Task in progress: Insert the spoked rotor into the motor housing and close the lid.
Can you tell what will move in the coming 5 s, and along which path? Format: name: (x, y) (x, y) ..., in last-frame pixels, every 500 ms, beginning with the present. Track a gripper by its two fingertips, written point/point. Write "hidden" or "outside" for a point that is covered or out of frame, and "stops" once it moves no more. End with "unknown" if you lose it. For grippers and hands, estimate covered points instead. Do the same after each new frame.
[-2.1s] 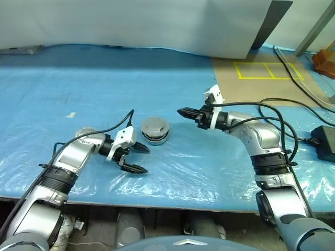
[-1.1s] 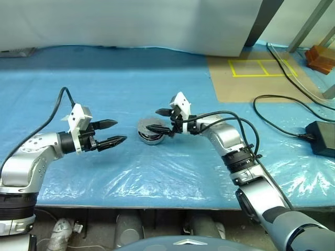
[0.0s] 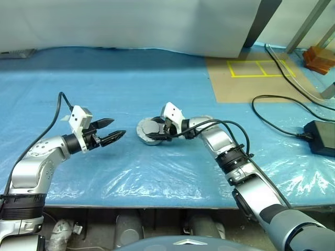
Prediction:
round silver lid: (150, 130) (153, 131) (153, 132) (153, 134) (155, 134) (155, 134) (156, 135) (156, 135) (155, 135) stops
round gray motor housing: (151, 133) (154, 135) (154, 136) stops
left gripper: (115, 120)/(126, 131) (119, 122)/(131, 133) (125, 123)/(136, 135) (132, 124)/(142, 135) (148, 126)/(156, 135) (148, 128)/(153, 134) (148, 130)/(152, 134) (148, 131)/(150, 133) stops
right gripper: (151, 120)/(146, 135) (153, 121)/(149, 136) (153, 122)/(149, 137) (153, 124)/(149, 140) (154, 124)/(150, 141) (156, 122)/(152, 139) (160, 119)/(155, 137) (163, 116)/(158, 134) (164, 124)/(159, 131) (159, 135)/(157, 133) (161, 134)/(159, 130)

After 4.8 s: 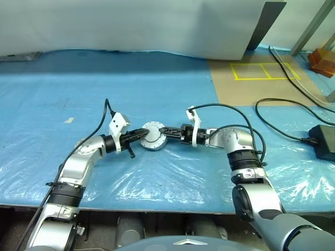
round silver lid: (153, 134) (153, 134) (149, 134) (148, 133) (147, 117) (141, 95) (138, 91) (137, 93) (137, 93) (139, 93) (122, 84)
round gray motor housing: (154, 138) (154, 138) (151, 137) (149, 136) (148, 121) (142, 99) (139, 95) (138, 97) (139, 96) (140, 96) (124, 86)
left gripper: (148, 130)/(150, 131) (147, 129)/(149, 130) (130, 112)/(132, 113) (120, 110)/(122, 111) (115, 114)/(117, 113) (120, 115)/(122, 110) (127, 107)/(129, 98) (140, 96)/(142, 86) (143, 93)/(146, 83) (145, 91)/(147, 83) (127, 81)/(129, 73)
right gripper: (161, 133)/(159, 130) (162, 134)/(160, 131) (159, 132)/(157, 128) (158, 130)/(156, 126) (159, 117)/(157, 111) (156, 98)/(154, 89) (154, 95)/(152, 86) (152, 95)/(150, 87) (152, 95)/(150, 86) (153, 96)/(151, 83) (152, 97)/(149, 83)

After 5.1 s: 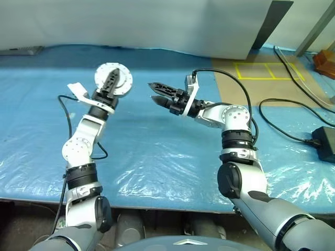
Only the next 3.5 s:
round silver lid: (113, 79) (95, 97) (83, 106) (49, 115) (53, 113) (53, 113) (45, 118) (46, 118)
round gray motor housing: (115, 82) (97, 100) (85, 110) (51, 119) (56, 117) (57, 117) (48, 122) (49, 121)
left gripper: (117, 76)/(119, 68) (100, 96)/(100, 88) (82, 106)/(82, 97) (34, 116)/(34, 104) (15, 96)/(12, 75) (69, 77)/(78, 65) (140, 96)/(153, 105) (145, 97)/(157, 106)
right gripper: (151, 97)/(148, 84) (150, 98)/(146, 88) (148, 100)/(143, 91) (148, 100)/(143, 93) (156, 98)/(153, 93) (178, 94)/(172, 92) (189, 93)/(176, 99) (188, 92)/(174, 99)

